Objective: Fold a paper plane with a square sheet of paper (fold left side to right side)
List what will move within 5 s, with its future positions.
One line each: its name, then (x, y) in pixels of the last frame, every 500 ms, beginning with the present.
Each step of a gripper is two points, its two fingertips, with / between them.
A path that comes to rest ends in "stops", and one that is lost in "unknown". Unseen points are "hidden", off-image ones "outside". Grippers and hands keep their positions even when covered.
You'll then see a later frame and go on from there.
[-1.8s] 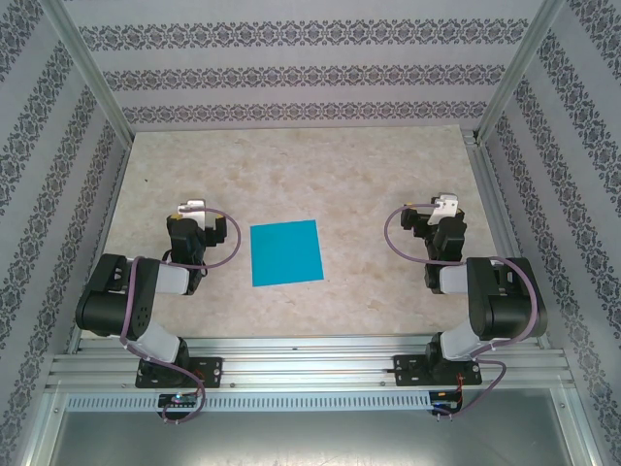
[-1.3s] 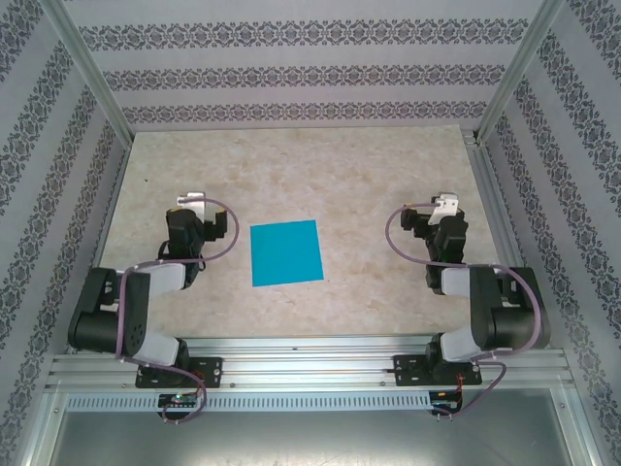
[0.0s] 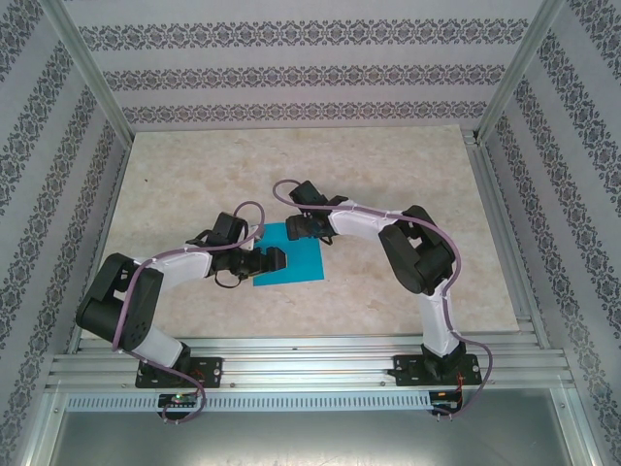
blue square paper: (286, 252) (285, 252) (286, 251) (303, 239) (324, 213) (323, 212) (318, 220) (315, 224) (311, 235) (310, 259) (311, 266)
robot's left gripper: (265, 272)/(286, 265) (265, 271)/(286, 265) (265, 269)/(286, 263) (243, 235)/(266, 230) (252, 212)/(268, 214) (277, 205)/(281, 223) (282, 203)/(289, 222) (286, 210)/(289, 219) (285, 221)/(286, 221) (281, 258)/(282, 258) (281, 257)/(290, 255)
robot's right gripper: (294, 232)/(322, 229) (288, 235)/(313, 232) (284, 246)/(297, 245) (305, 228)/(311, 229) (324, 201)/(326, 201) (325, 215)/(326, 213) (321, 221)/(322, 219) (317, 226)/(318, 223) (341, 207)/(352, 205) (340, 247)/(353, 252) (326, 257)/(333, 261)

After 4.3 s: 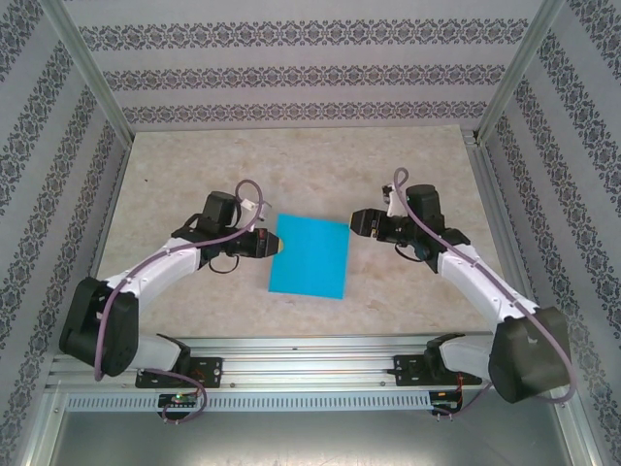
blue square paper: (310, 256) (311, 264) (312, 271) (314, 271) (315, 271) stops
robot's left gripper: (283, 247)/(283, 247) (281, 259)/(283, 259) (287, 253)/(295, 250) (297, 255)/(305, 252) (300, 254)/(307, 252) (301, 253)/(308, 251) (302, 255)/(309, 252) (287, 249)/(301, 247) (293, 260)/(310, 260) (296, 264)/(314, 265) (296, 264)/(315, 266)
robot's right gripper: (349, 221)/(364, 224) (327, 258)/(335, 263) (326, 256)/(333, 261) (319, 241)/(327, 248) (309, 239)/(316, 247) (304, 238)/(309, 244) (303, 242)/(303, 242) (321, 240)/(321, 240) (327, 247)/(327, 248) (330, 245)/(334, 247) (348, 243)/(356, 247)

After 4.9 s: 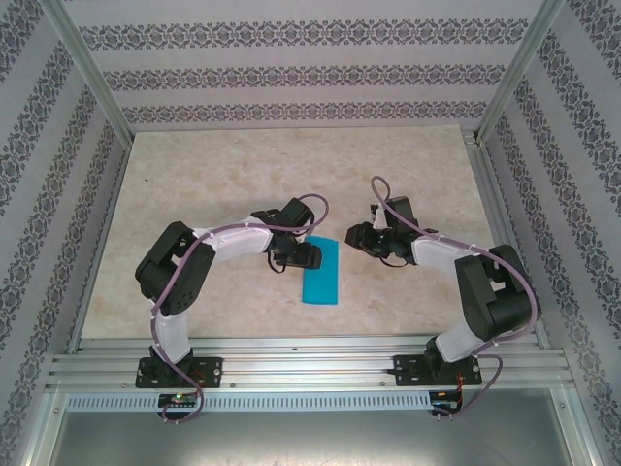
robot's right gripper: (345, 240)/(353, 244) (349, 251)/(355, 255) (345, 251)/(350, 255) (340, 253)/(345, 256) (336, 255)/(339, 257) (331, 265)/(333, 266) (332, 266)/(333, 267) (331, 264)/(333, 265) (333, 263)/(335, 264) stops

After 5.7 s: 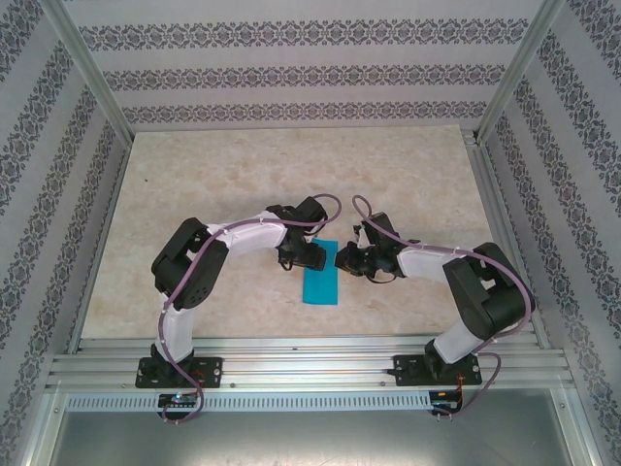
robot's left gripper: (297, 264)/(317, 268) (297, 264)/(317, 268) (297, 264)/(318, 268) (300, 253)/(319, 256) (316, 265)/(326, 265) (310, 272)/(318, 272) (311, 272)/(319, 272) (311, 272)/(319, 272) (311, 270)/(323, 270) (310, 258)/(323, 257) (301, 247)/(314, 245)
robot's right gripper: (334, 265)/(337, 266) (332, 268)/(334, 269) (332, 268)/(334, 269) (332, 268)/(334, 269) (332, 268)/(334, 269) (332, 268)/(334, 269) (332, 256)/(335, 257) (326, 287)/(329, 288) stops

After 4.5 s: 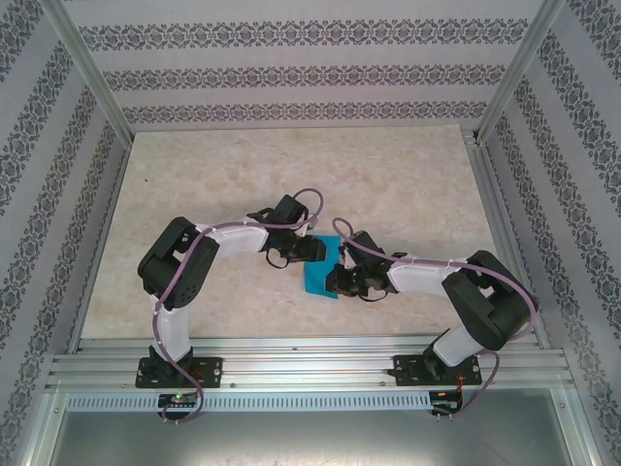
robot's left gripper: (310, 259)/(322, 258) (301, 247)/(314, 245) (302, 251)/(308, 250) (310, 253)/(316, 252) (307, 252)/(313, 253) (304, 241)/(312, 243) (300, 239)/(308, 239) (285, 228)/(293, 229) (306, 251)/(313, 252) stops
robot's right gripper: (327, 290)/(330, 290) (327, 289)/(330, 290) (327, 289)/(331, 290) (328, 289)/(331, 290) (328, 289)/(331, 289) (328, 288)/(331, 289) (328, 288)/(331, 288) (328, 287)/(331, 288) (327, 287)/(331, 288) (326, 276)/(329, 276) (301, 290)/(304, 289)

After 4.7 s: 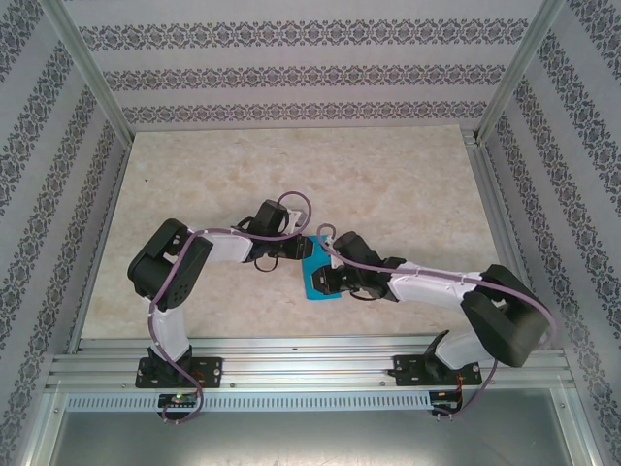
robot's left gripper: (306, 250)/(312, 250) (306, 250)/(313, 251) (306, 250)/(312, 251) (306, 250)/(312, 251) (306, 250)/(312, 251) (306, 250)/(312, 251) (304, 252)/(312, 253) (309, 254)/(316, 256) (309, 261)/(316, 263) stops
robot's right gripper: (313, 282)/(316, 282) (298, 289)/(301, 288) (300, 293)/(303, 292) (305, 304)/(307, 303) (318, 277)/(322, 277) (319, 240)/(322, 241) (319, 240)/(322, 241) (319, 240)/(322, 241) (319, 240)/(322, 241) (306, 236)/(309, 237) (305, 237)/(307, 238)

